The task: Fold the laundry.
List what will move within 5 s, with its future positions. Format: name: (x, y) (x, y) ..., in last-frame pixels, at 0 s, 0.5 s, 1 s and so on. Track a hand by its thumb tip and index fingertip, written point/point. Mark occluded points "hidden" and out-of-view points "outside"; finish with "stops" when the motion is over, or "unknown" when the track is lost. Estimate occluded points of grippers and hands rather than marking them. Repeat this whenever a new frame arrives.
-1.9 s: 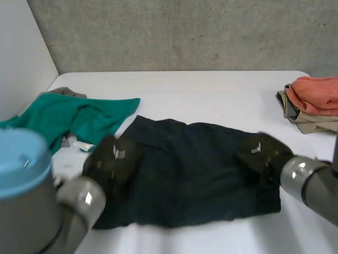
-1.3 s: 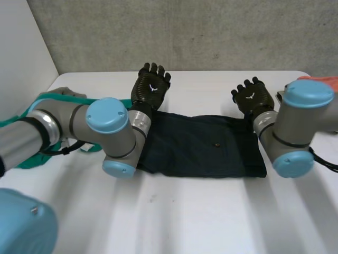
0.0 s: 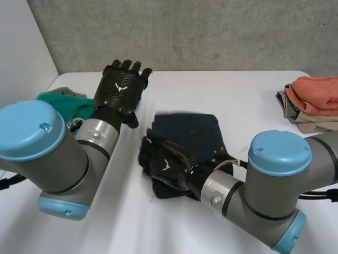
dark navy shorts: (187, 155) (190, 159) (190, 161) (187, 161) (187, 151) (261, 65) (316, 89) (318, 89) stops
green towel: (62, 126) (62, 126) (62, 126) (62, 126) (62, 126) (62, 126) (62, 126) (62, 126) (62, 126) (62, 126) (100, 79)
gray towel: (61, 111) (61, 111) (61, 111) hidden hidden hidden hidden hidden (61, 111) (61, 111) (71, 103)
left robot hand: (134, 125)/(149, 70) (174, 137)/(187, 98) (165, 176)/(174, 139) (206, 138)/(248, 77) (203, 146)/(247, 91) (196, 98)/(242, 25) (199, 116)/(241, 49) (212, 124)/(259, 53) (140, 41)/(164, 0) (71, 125)/(86, 92) (107, 56)/(110, 34)
right robot hand: (151, 176)/(141, 161) (229, 148)/(212, 103) (230, 168)/(214, 127) (217, 206)/(198, 156) (206, 164)/(194, 142) (285, 61)/(275, 42) outside outside outside (259, 153)/(236, 107) (261, 156)/(239, 110)

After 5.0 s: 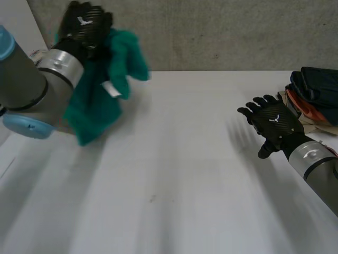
green towel: (100, 79) (208, 172) (195, 170) (198, 169) (209, 163) (210, 169) (211, 174) (207, 173) (195, 162) (184, 151) (177, 144)
gray towel: (71, 103) (135, 129) (136, 130) (132, 124) (110, 106) (65, 115) (60, 117) (57, 117) stops
left robot hand: (107, 56)/(110, 34) (184, 153)/(210, 108) (118, 126)/(136, 84) (121, 128)/(143, 103) (75, 72)/(78, 52) (48, 92)/(49, 48) (125, 135)/(133, 107) (167, 163)/(179, 139) (154, 166)/(169, 132) (142, 169)/(159, 125) (129, 170)/(144, 130)
right robot hand: (261, 156)/(239, 110) (263, 157)/(243, 110) (224, 172)/(201, 129) (217, 160)/(200, 136) (237, 144)/(224, 119) (232, 153)/(217, 124) (231, 162)/(209, 117) (231, 167)/(206, 116) (233, 164)/(212, 127) (235, 162)/(219, 137) (237, 161)/(222, 144)

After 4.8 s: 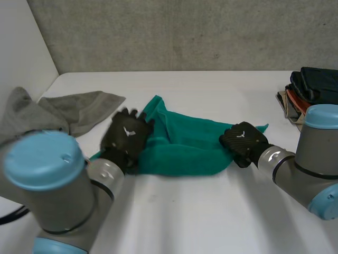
green towel: (177, 144) (177, 145) (180, 146) (187, 147) (181, 130) (175, 106) (178, 59) (178, 75) (182, 141) (191, 161) (192, 155)
left robot hand: (135, 170)/(153, 121) (120, 168)/(132, 142) (110, 157)/(116, 146) (106, 134)/(109, 126) (97, 107)/(101, 99) (67, 65)/(72, 56) outside outside (92, 150)/(98, 138) (99, 149)/(107, 132) (109, 148)/(120, 117)
right robot hand: (237, 160)/(222, 143) (237, 162)/(222, 145) (246, 159)/(230, 137) (264, 150)/(246, 123) (266, 120)/(257, 108) (311, 63)/(301, 50) outside outside (274, 153)/(261, 139) (286, 158)/(272, 143) (287, 159)/(277, 144)

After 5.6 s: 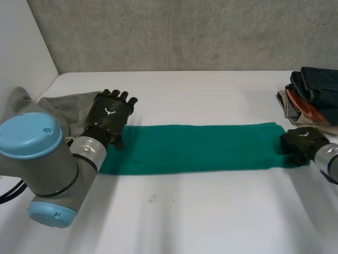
green towel: (193, 149) (180, 153) (173, 157) (179, 160) (153, 166) (153, 167) (153, 168) (152, 166) (151, 162) (151, 164) (159, 142)
left robot hand: (120, 147)/(135, 99) (110, 142)/(123, 91) (103, 138)/(116, 85) (111, 137)/(124, 82) (119, 124)/(127, 65) (127, 139)/(136, 83) (147, 139)/(166, 83) (170, 129)/(202, 71) (168, 132)/(200, 74) (168, 134)/(200, 77) (165, 128)/(196, 72)
right robot hand: (289, 160)/(284, 146) (201, 167)/(190, 150) (152, 169)/(138, 151) (232, 159)/(217, 137) (178, 160)/(151, 114) (190, 163)/(162, 122) (188, 176)/(158, 137) (173, 187)/(146, 154) (170, 175)/(149, 148) (180, 186)/(154, 151) (182, 153)/(162, 125)

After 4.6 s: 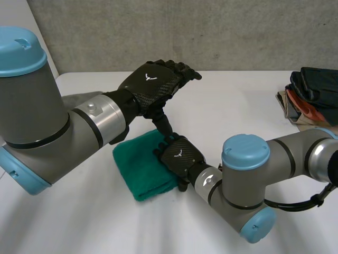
dark navy shorts: (319, 90) (319, 90) (319, 91) (319, 94) (318, 96) stops
green towel: (151, 164) (161, 136) (196, 113) (270, 95) (328, 82) (329, 84) stops
gray towel: (57, 117) (57, 117) (57, 117) hidden (57, 117) (57, 117) (64, 114) (85, 118) (120, 136) (156, 154) (176, 146)
left robot hand: (168, 134)/(200, 78) (164, 126)/(195, 71) (162, 121)/(194, 65) (167, 120)/(199, 60) (176, 122)/(212, 58) (80, 88)/(93, 32) (48, 84)/(51, 52) (61, 110)/(68, 93) (76, 146)/(86, 120) (91, 182)/(104, 148) (97, 165)/(107, 139)
right robot hand: (182, 189)/(155, 152) (182, 144)/(163, 118) (182, 117)/(168, 98) outside outside (261, 99)/(241, 47) (257, 125)/(235, 76) (244, 157)/(218, 112) (219, 172)/(190, 128) (194, 187)/(161, 144) (221, 165)/(197, 122)

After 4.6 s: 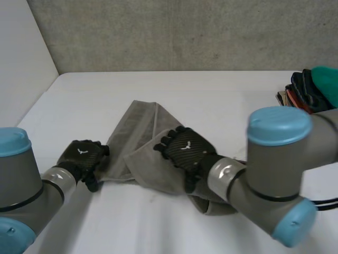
gray towel: (163, 158) (179, 143) (195, 128) (189, 129) (182, 131) (176, 129) (171, 114) (186, 110) (198, 117) (198, 126) (198, 136)
left robot hand: (94, 189)/(107, 153) (97, 159)/(107, 135) (100, 129)/(107, 116) (98, 116)/(105, 103) (97, 103)/(103, 89) (93, 93)/(98, 79) (80, 95)/(87, 80) (83, 83)/(90, 70) (91, 89)/(98, 77) (94, 113)/(102, 100) (98, 137)/(105, 124)
right robot hand: (189, 190)/(155, 148) (229, 158)/(207, 116) (270, 126)/(259, 84) (268, 126)/(253, 87) (266, 127)/(247, 90) (265, 123)/(244, 91) (267, 102)/(256, 83) (271, 91)/(261, 78) (265, 103)/(251, 89) (254, 126)/(234, 108) (244, 149)/(217, 128)

